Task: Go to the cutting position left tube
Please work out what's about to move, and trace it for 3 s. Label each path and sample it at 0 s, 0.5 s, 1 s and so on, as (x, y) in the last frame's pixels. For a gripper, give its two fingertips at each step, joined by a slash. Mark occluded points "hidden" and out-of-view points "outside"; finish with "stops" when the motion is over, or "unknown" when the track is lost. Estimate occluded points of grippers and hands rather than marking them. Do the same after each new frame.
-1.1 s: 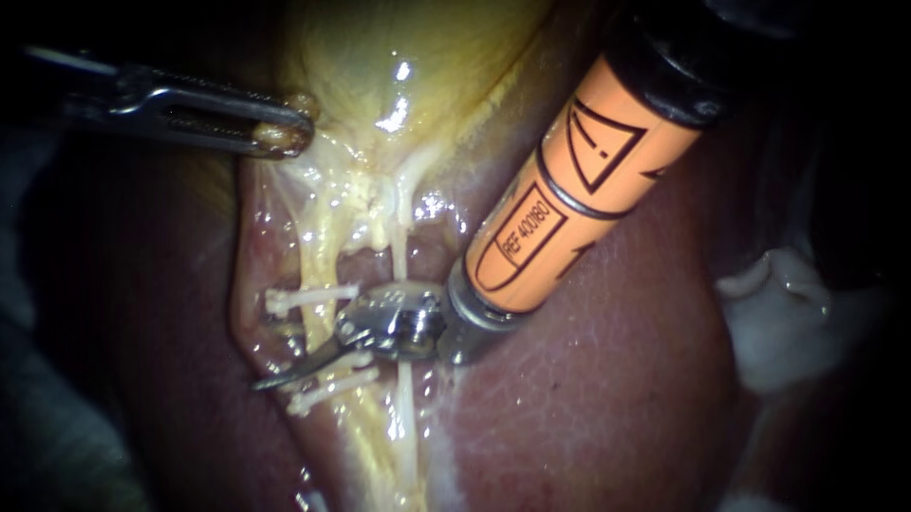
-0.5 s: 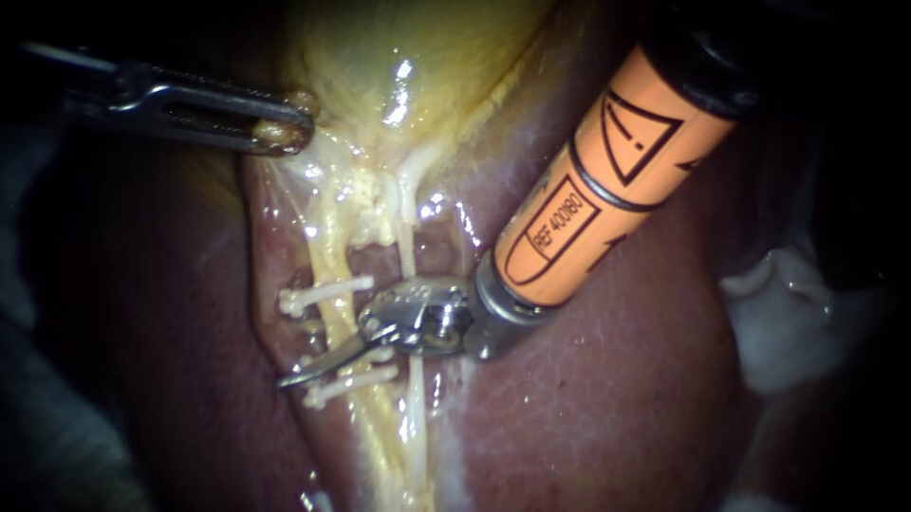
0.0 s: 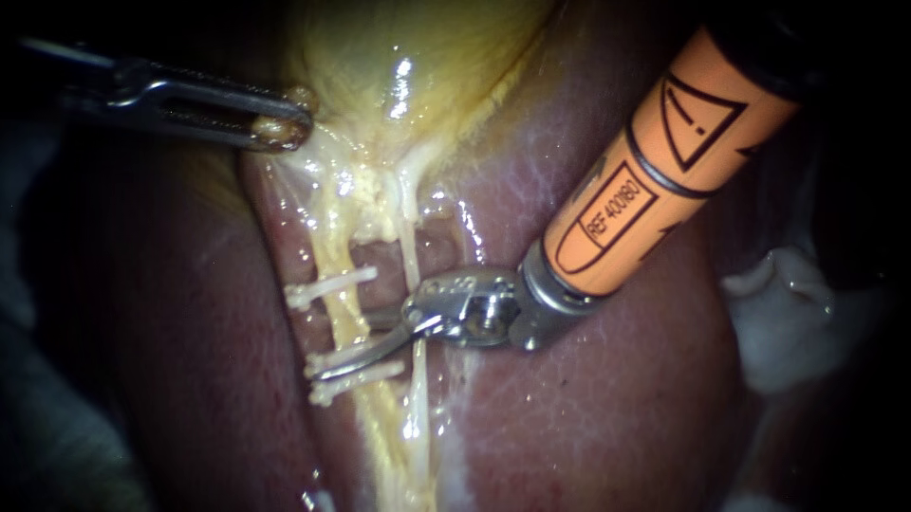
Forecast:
yellowish tube with white clips: (353, 338) (352, 338) (352, 338) (352, 338) (351, 339) (341, 342) (325, 344)
right gripper: (312, 377)/(337, 319) (334, 372)/(353, 311) (352, 368)/(364, 306) (349, 374)/(357, 313) (332, 380)/(335, 315) (295, 388)/(287, 319) (246, 400)/(223, 330)

